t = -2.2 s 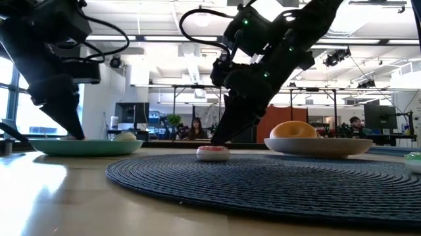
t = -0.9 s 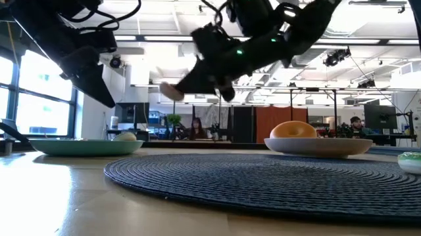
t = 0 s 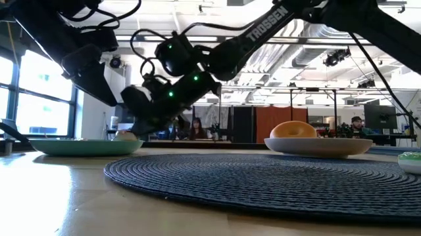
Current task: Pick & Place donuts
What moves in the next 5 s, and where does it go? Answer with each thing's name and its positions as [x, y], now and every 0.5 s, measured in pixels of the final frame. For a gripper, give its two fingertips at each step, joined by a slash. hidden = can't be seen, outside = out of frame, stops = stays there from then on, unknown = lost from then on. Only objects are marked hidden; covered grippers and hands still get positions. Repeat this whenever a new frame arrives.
small donut with green icing: [413, 163] [413, 163] [413, 163] [413, 163] [412, 163] [390, 160] [293, 140] [196, 120] [116, 106] [98, 123] [84, 139]
robot's left gripper: [113, 102]/[116, 102] [113, 102]/[116, 102] [111, 105]/[114, 104] [111, 106]/[113, 104] [114, 104]/[118, 101] [119, 100]/[123, 97] [120, 99]/[125, 96] [122, 81]/[125, 78] [121, 65]/[124, 60] stops
robot's right gripper: [130, 132]/[132, 133] [130, 123]/[139, 125] [229, 59]/[230, 65] [348, 92]/[346, 99] [416, 145]/[406, 147] [415, 169]/[405, 170] [320, 90]/[320, 90] [162, 54]/[162, 54] [124, 99]/[124, 99] [116, 114]/[117, 115] [114, 100]/[122, 103]

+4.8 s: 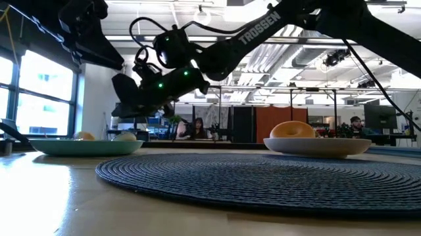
robot's left gripper: [121, 66]/[123, 60] [121, 63]/[123, 57] [111, 33]/[109, 23] [114, 25]/[112, 15] [112, 31]/[107, 20] [108, 40]/[103, 30] [108, 49]/[103, 41] [106, 54]/[97, 46] stops
robot's right gripper: [113, 112]/[119, 114] [139, 52]/[145, 56] [223, 8]/[225, 11] [268, 5]/[267, 11] [316, 7]/[311, 13] [333, 23]/[326, 29] [331, 38]/[326, 42] [325, 45]/[322, 49] stops

